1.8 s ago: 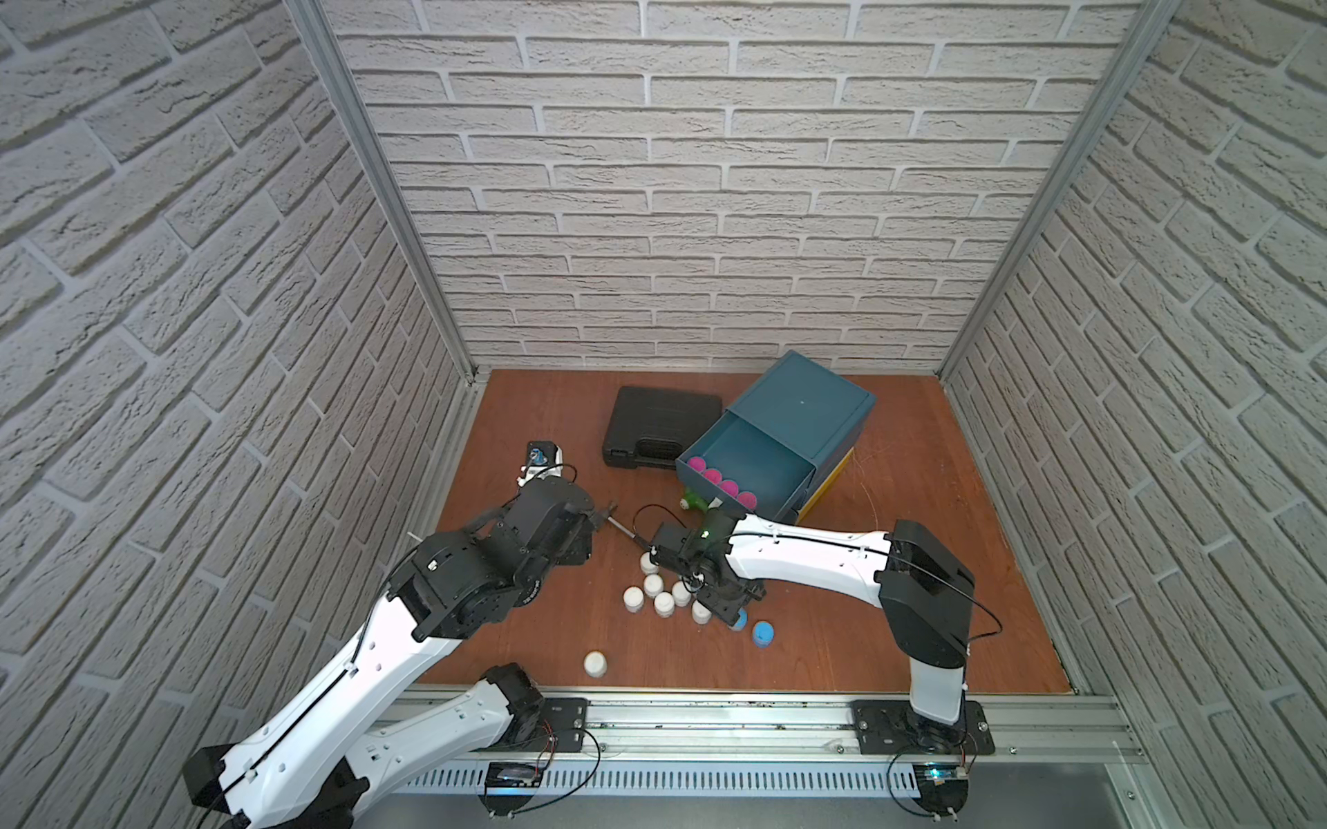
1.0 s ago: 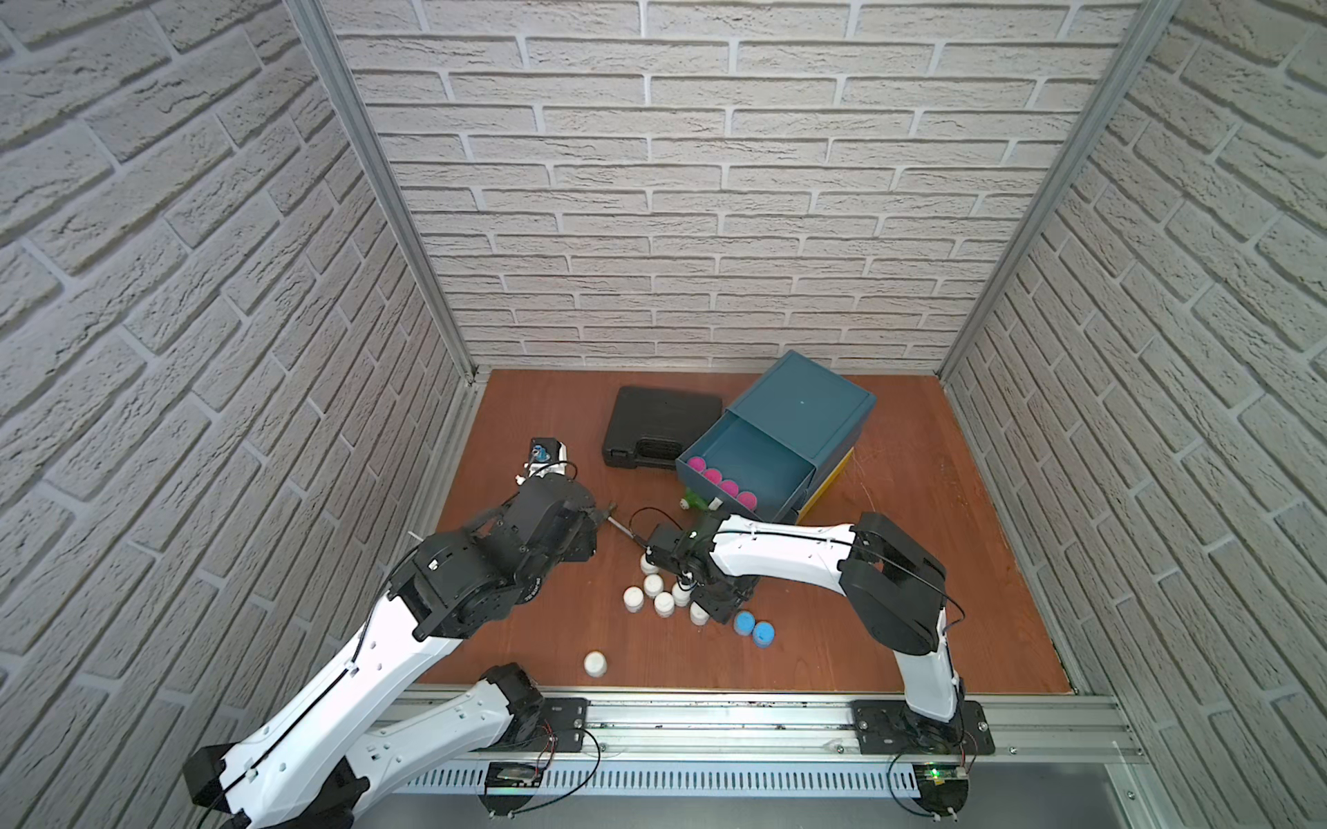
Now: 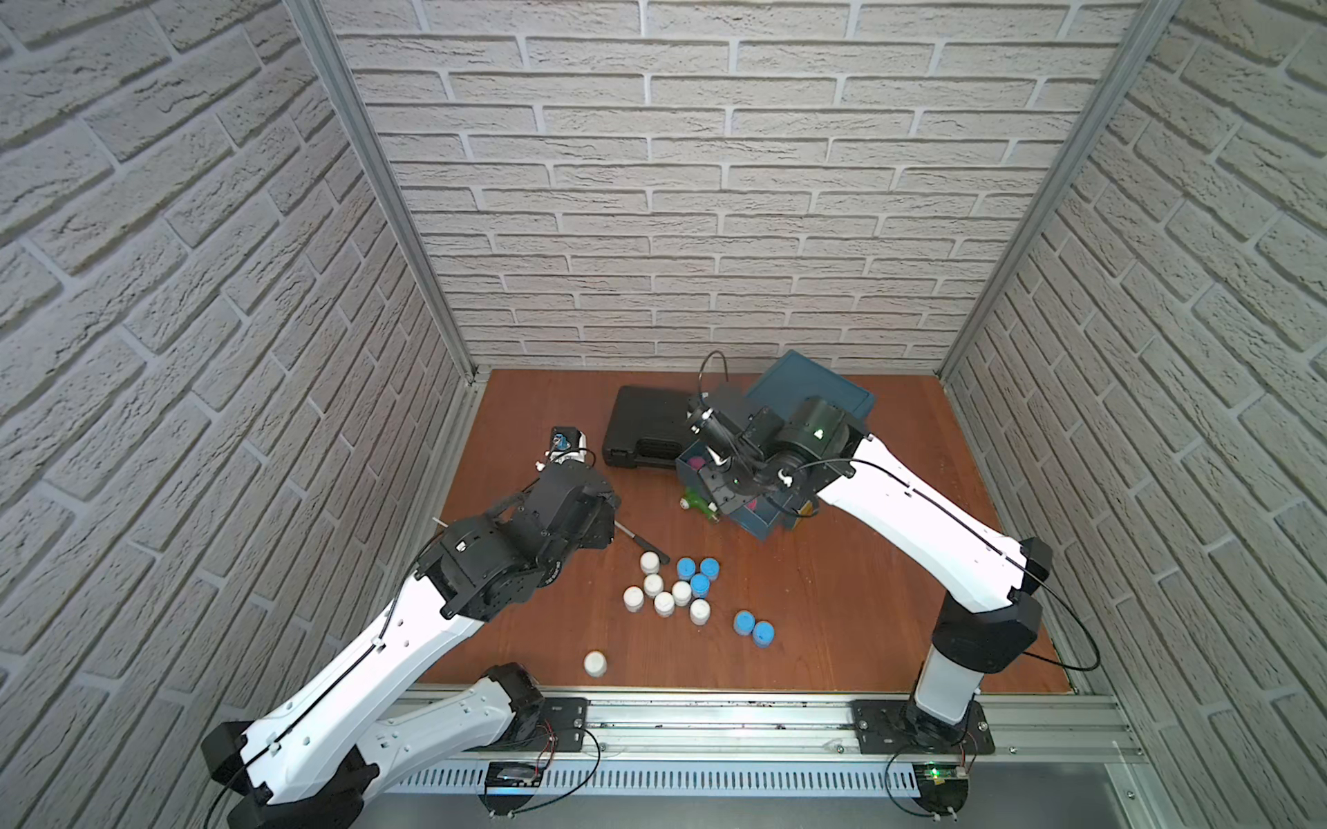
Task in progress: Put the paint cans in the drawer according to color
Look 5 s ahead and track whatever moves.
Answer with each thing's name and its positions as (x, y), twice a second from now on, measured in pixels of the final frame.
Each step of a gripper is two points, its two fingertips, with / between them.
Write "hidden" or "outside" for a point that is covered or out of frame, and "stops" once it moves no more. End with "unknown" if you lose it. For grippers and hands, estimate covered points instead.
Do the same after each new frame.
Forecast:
teal top drawer: (749, 473) (749, 473) (749, 473) (749, 473) (749, 473) (749, 473) (749, 473) (751, 468) (767, 452) (780, 439) (790, 429)
left gripper: (591, 533)/(612, 533) (620, 522)/(636, 529) (647, 517)/(660, 528) (673, 514)/(683, 528) (689, 507)/(698, 517) (703, 501)/(711, 509) (710, 499)/(716, 507) (715, 492)/(722, 500) (731, 474)/(737, 482) (747, 457)/(753, 465) (760, 442)/(767, 451)
right gripper: (717, 504)/(738, 491) (743, 469)/(766, 460) (741, 471)/(765, 463) (737, 477)/(762, 469) (751, 453)/(777, 446) (760, 437)/(787, 431) (759, 441)/(786, 435) (764, 440)/(791, 434) (773, 439)/(798, 433) (779, 441)/(803, 434) (785, 443)/(806, 435)

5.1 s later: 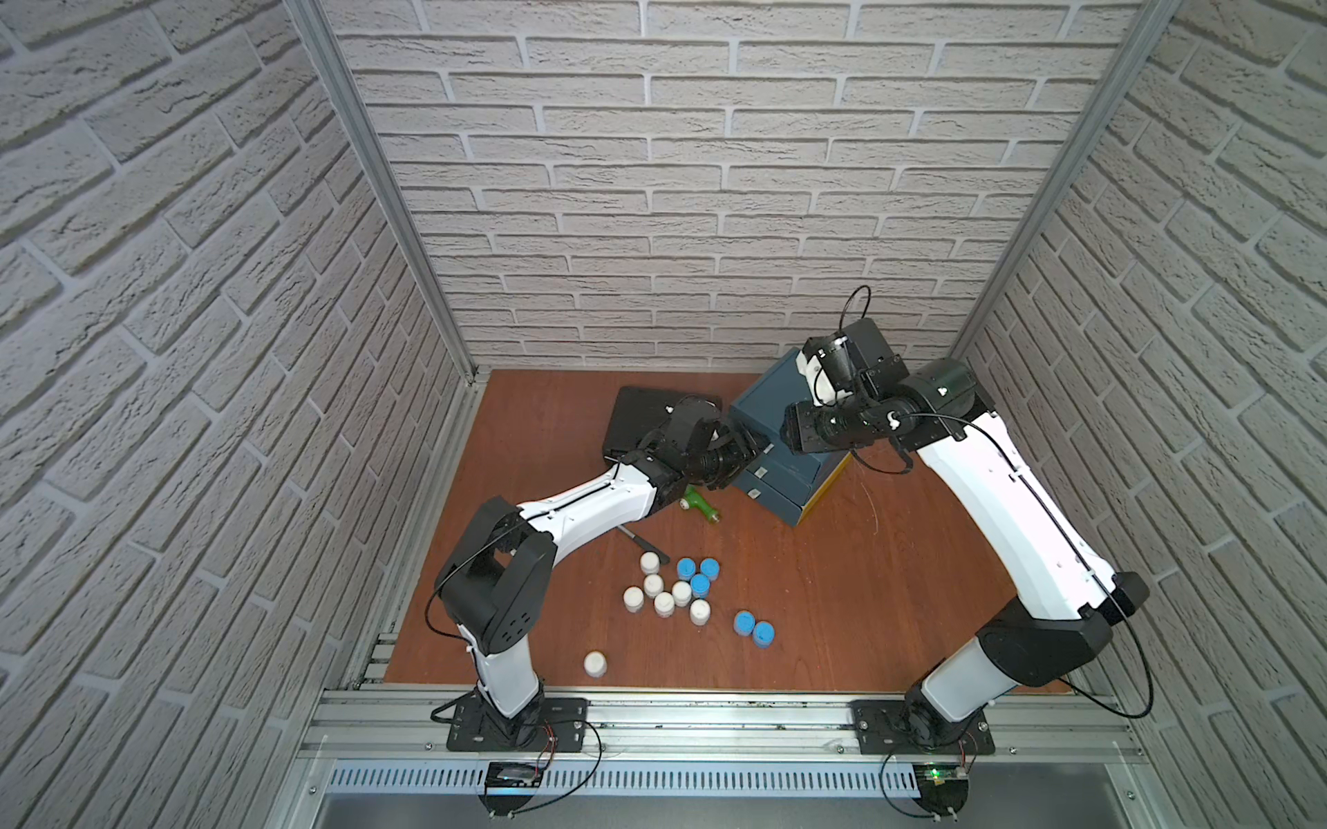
teal middle drawer: (786, 452) (786, 452) (786, 452) (786, 452) (778, 460) (759, 480) (753, 488) stops
left gripper: (763, 439)/(769, 448) (695, 483)/(705, 495) (710, 480)/(720, 492) (738, 470)/(747, 481) (746, 477)/(753, 483) (727, 502)/(734, 508) (720, 514)/(726, 520) (706, 520)/(718, 533) (674, 550)/(691, 562) (674, 558)/(699, 566) (676, 563)/(696, 570)
right gripper: (786, 444)/(807, 435) (791, 471)/(808, 457) (794, 472)/(811, 458) (797, 470)/(814, 455) (798, 468)/(815, 454) (798, 469)/(814, 455) (797, 472)/(813, 457) (796, 477)/(812, 462) (792, 491)/(809, 477) stops

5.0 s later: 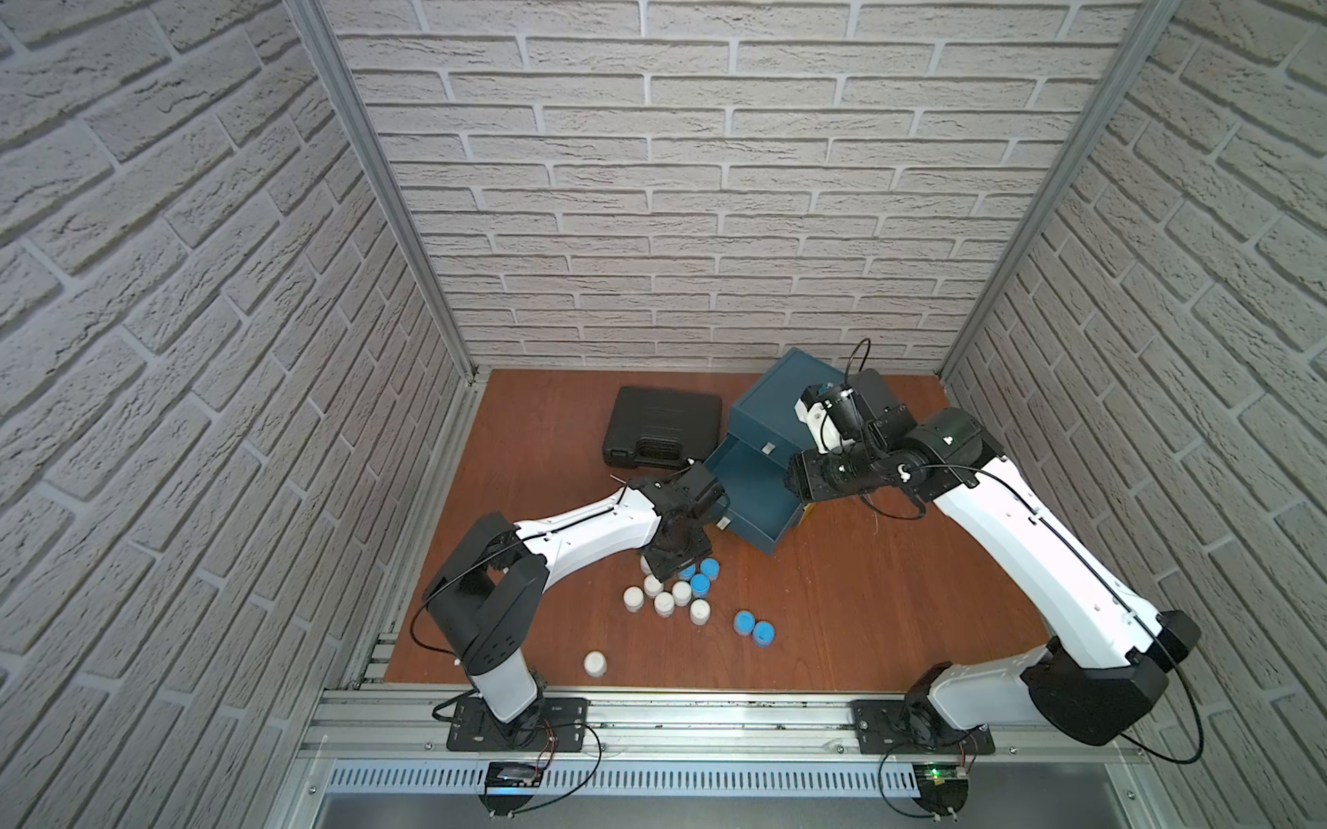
blue paint can: (686, 568) hidden hidden hidden hidden hidden hidden (719, 485) stops
left gripper: (676, 564)/(697, 570) (671, 560)/(692, 566) (667, 556)/(687, 562) (682, 487)/(705, 494) (703, 474)/(726, 480) (708, 479)/(730, 485) (708, 482)/(731, 488) (699, 480)/(727, 488) (675, 498)/(702, 506) (684, 533)/(709, 541) (691, 558)/(717, 566)

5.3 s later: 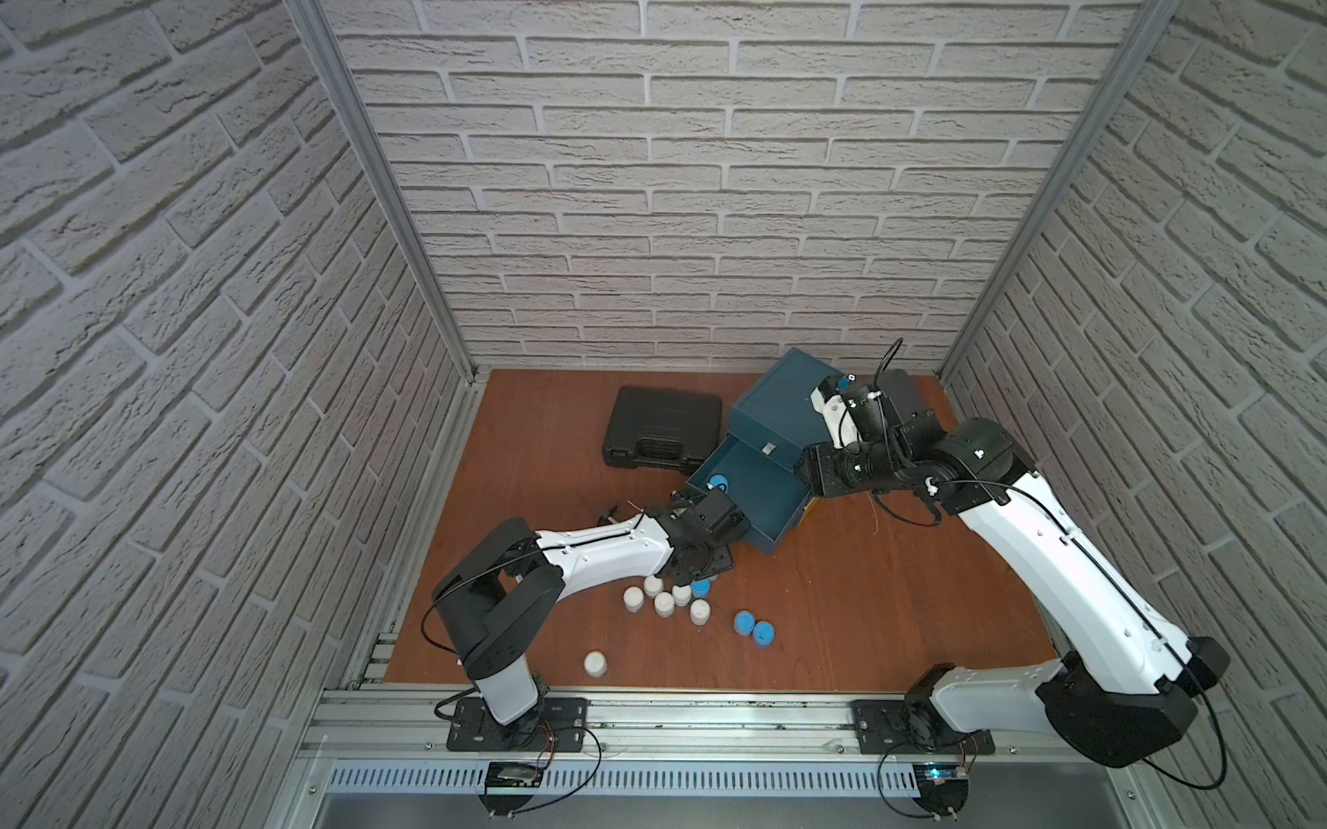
left gripper: (695, 564)/(721, 572) (698, 566)/(718, 572) (688, 564)/(709, 570) (680, 486)/(702, 493) (720, 479)/(741, 485) (720, 486)/(740, 492) (717, 488)/(739, 494) (699, 492)/(728, 500) (660, 541)/(689, 548) (689, 574)/(716, 580) (690, 587)/(716, 593)

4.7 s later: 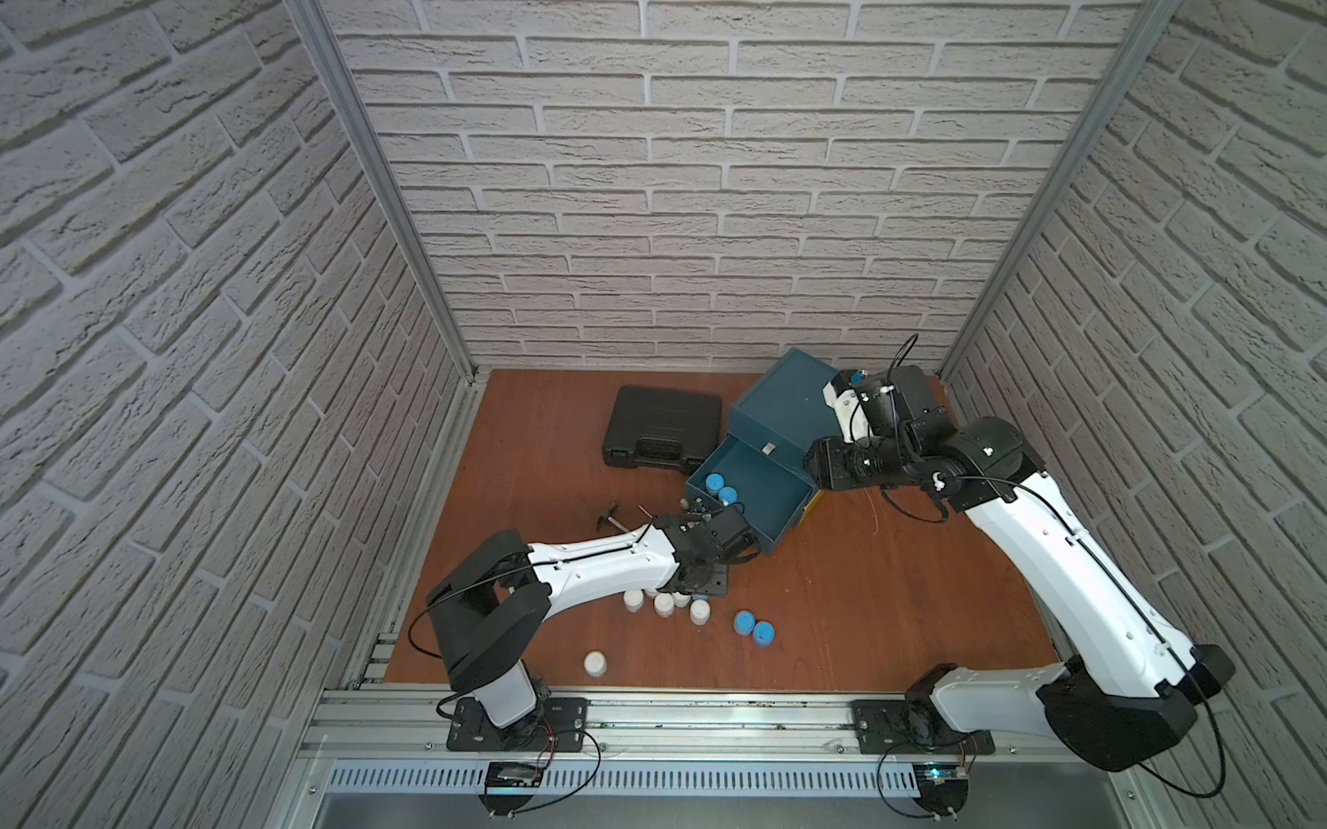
left gripper: (690, 584)/(717, 591) (690, 589)/(715, 595) (692, 589)/(714, 595) (694, 554)/(716, 560) (726, 491)/(749, 495) (738, 490)/(761, 494) (735, 502)/(757, 506) (734, 496)/(762, 501) (668, 467)/(697, 467) (607, 510)/(631, 502) (586, 535)/(609, 522)
right gripper: (809, 479)/(825, 464) (809, 479)/(825, 464) (809, 479)/(825, 464) (809, 479)/(825, 464) (809, 479)/(825, 464) (812, 477)/(829, 463) (813, 477)/(829, 462) (818, 478)/(835, 464) (799, 513)/(818, 498) (755, 583)/(779, 568) (729, 624)/(753, 610)

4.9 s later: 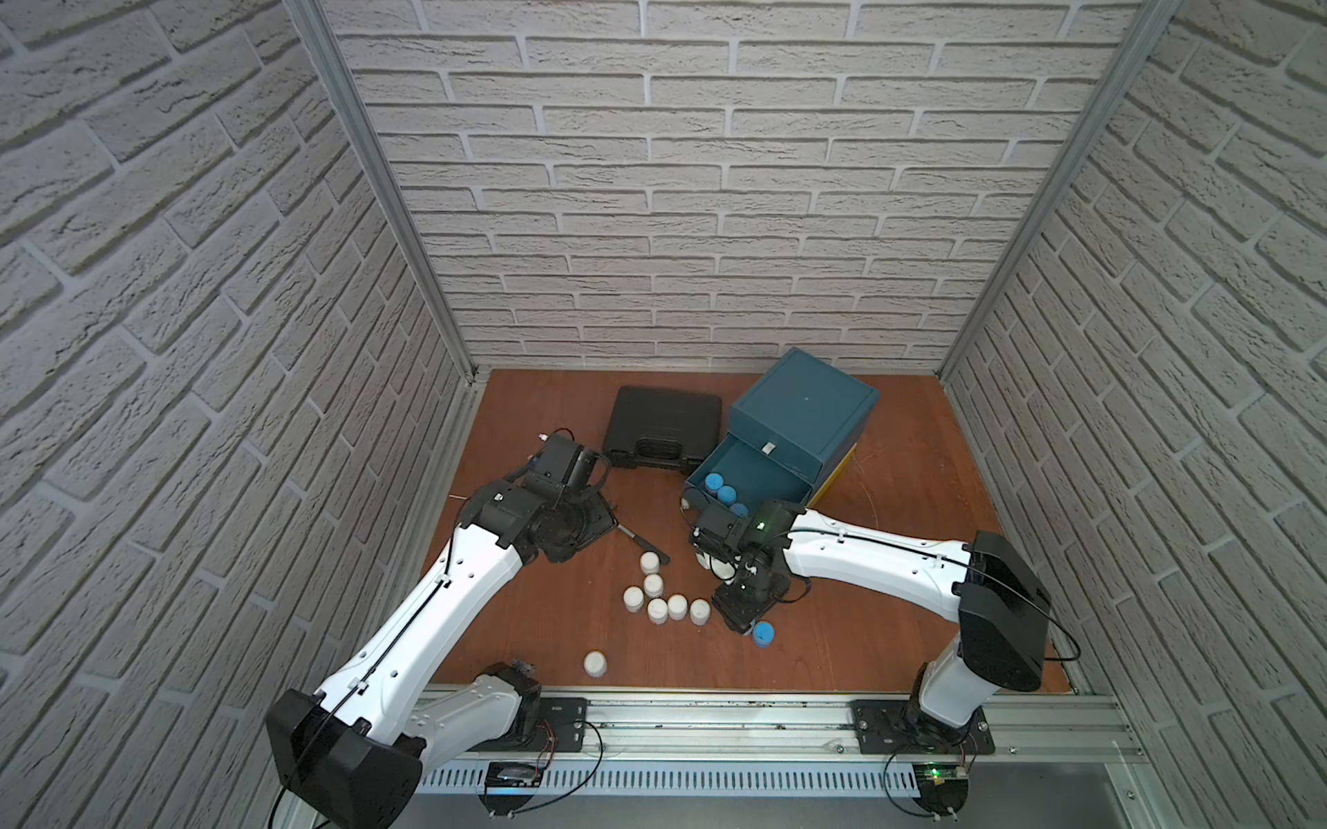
right gripper: (728, 624)/(753, 609) (732, 625)/(753, 612) (727, 596)/(747, 584) (731, 534)/(752, 521) (752, 512)/(773, 499) (751, 517)/(772, 504) (752, 511)/(778, 495) (746, 576)/(772, 561) (743, 632)/(770, 617) stops

